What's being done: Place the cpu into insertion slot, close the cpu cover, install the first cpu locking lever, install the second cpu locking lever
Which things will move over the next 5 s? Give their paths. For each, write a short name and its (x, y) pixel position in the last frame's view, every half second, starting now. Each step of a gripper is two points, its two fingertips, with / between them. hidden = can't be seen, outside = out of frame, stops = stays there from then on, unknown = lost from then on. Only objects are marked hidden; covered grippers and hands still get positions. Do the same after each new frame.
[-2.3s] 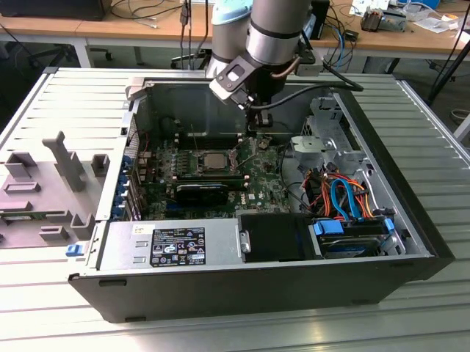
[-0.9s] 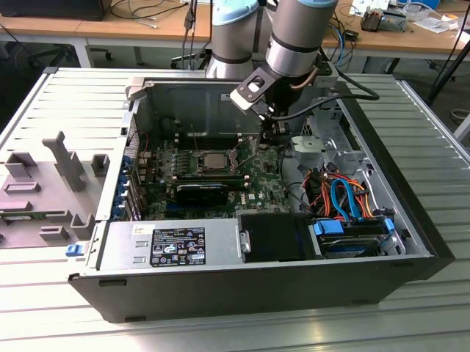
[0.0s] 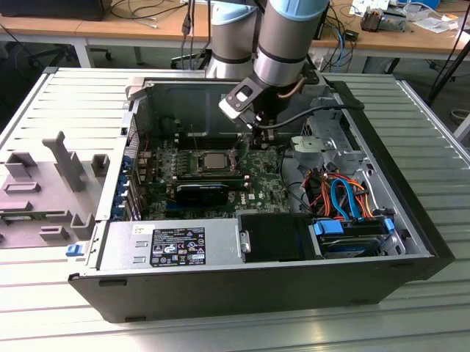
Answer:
metal CPU socket cover: (236, 150) (233, 149) (226, 152) (218, 158) (218, 160) stops
metal CPU locking lever: (243, 155) (238, 153) (230, 155) (224, 158) (222, 162) (219, 166) stops
gripper: (258, 148)/(258, 148) (245, 148)/(245, 148) (233, 148)/(233, 148) (224, 150)/(224, 150) (216, 155)/(216, 155) (211, 159)/(211, 159) (210, 163)/(210, 163) (210, 162)/(210, 162) (214, 161)/(213, 161) (215, 157)/(215, 156) (215, 148)/(215, 148)

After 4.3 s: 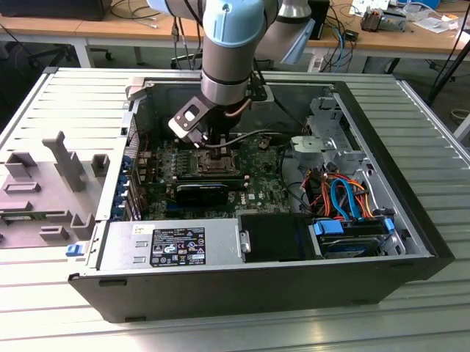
gripper: (215, 159)/(215, 159) (215, 151)/(215, 151) (215, 147)/(215, 147) stops

